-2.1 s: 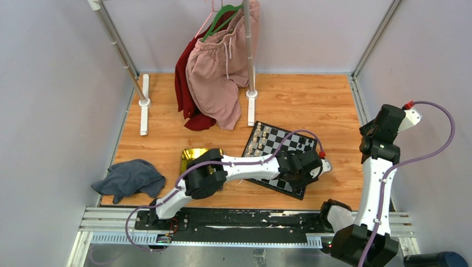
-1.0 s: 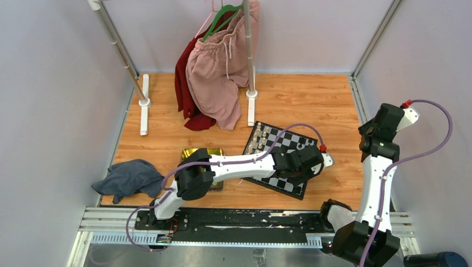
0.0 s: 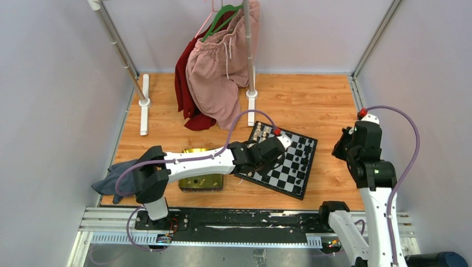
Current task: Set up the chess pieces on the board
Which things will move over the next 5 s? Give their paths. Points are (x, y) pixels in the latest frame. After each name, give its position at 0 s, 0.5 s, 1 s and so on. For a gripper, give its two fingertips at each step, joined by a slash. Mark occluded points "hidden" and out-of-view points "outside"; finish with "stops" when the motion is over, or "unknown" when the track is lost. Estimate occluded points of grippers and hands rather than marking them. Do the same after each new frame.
left gripper: (267, 170)/(261, 174) (271, 177)/(265, 181) (282, 195)/(276, 200) (292, 198)/(284, 203) (292, 197)/(285, 202) (292, 196)/(287, 201) (292, 196)/(288, 200) (292, 196)/(288, 200) (283, 194)/(280, 198) (281, 190)/(276, 195) (280, 179)/(275, 183)
right gripper: (332, 153)/(336, 157) (326, 160)/(329, 167) (327, 156)/(330, 164) (330, 151)/(332, 159) (330, 150)/(333, 159) stops

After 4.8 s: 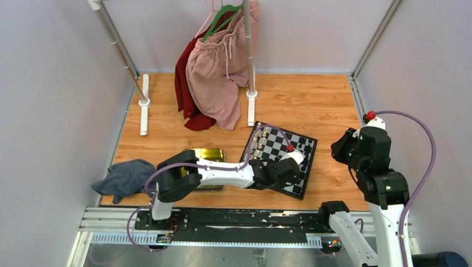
left gripper: (287, 182)/(282, 187) (267, 173)/(261, 176) (223, 173)/(216, 177) (208, 178)/(201, 182) (204, 182)/(197, 186) (201, 183)/(196, 186) (200, 183)/(196, 185) (204, 174)/(201, 176) (229, 169)/(226, 171) (267, 176)/(264, 178) (292, 170)/(289, 172)
right gripper: (331, 148)/(333, 156) (330, 144)/(332, 152) (320, 133)/(324, 139) (314, 129)/(319, 134) (311, 128)/(315, 133) (310, 130)/(314, 135) (309, 131)/(313, 136) (309, 131)/(313, 136) (315, 131)/(319, 135) (328, 131)/(333, 135) (336, 131)/(341, 135)

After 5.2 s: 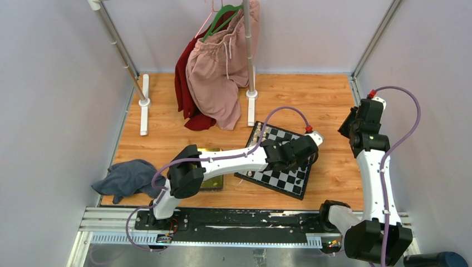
left gripper: (300, 164)/(297, 167) (296, 165)/(293, 167) (295, 174)/(292, 176) (296, 175)/(293, 177) (297, 176)/(293, 178) (297, 175)/(292, 178) (292, 170)/(288, 173) (284, 169)/(280, 172) (286, 178)/(282, 181) (291, 184)/(287, 187) (293, 185)/(289, 188)

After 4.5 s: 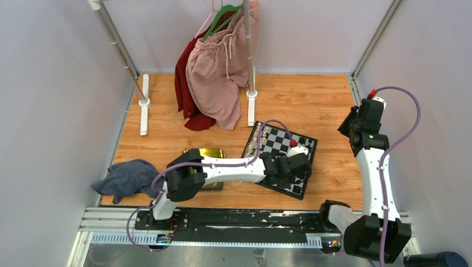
right gripper: (338, 130)/(342, 133) (338, 130)/(342, 133) (338, 130)/(342, 133) (338, 130)/(342, 133) (338, 130)/(342, 133) (337, 130)/(341, 133) (337, 130)/(341, 133) (335, 131)/(339, 135) (333, 133)/(337, 136) (330, 135)/(335, 138) (328, 136)/(333, 140)

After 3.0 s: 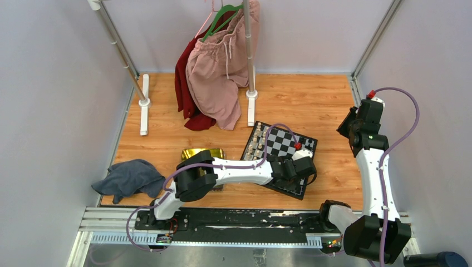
left gripper: (296, 186)/(293, 188) (294, 185)/(291, 188) (292, 185)/(289, 187) (290, 184)/(287, 186) (288, 183)/(285, 186) (286, 183)/(283, 185) (285, 182)/(281, 185) (283, 181)/(279, 184) (281, 181)/(277, 184) (279, 180)/(275, 183) (277, 179)/(273, 182)
right gripper: (337, 130)/(341, 133) (335, 131)/(339, 135) (332, 133)/(337, 137) (330, 135)/(335, 138) (328, 136)/(332, 140) (326, 138)/(330, 141) (323, 140)/(328, 143) (321, 141)/(326, 144) (319, 143)/(323, 146) (316, 145)/(321, 147) (314, 146)/(319, 149)

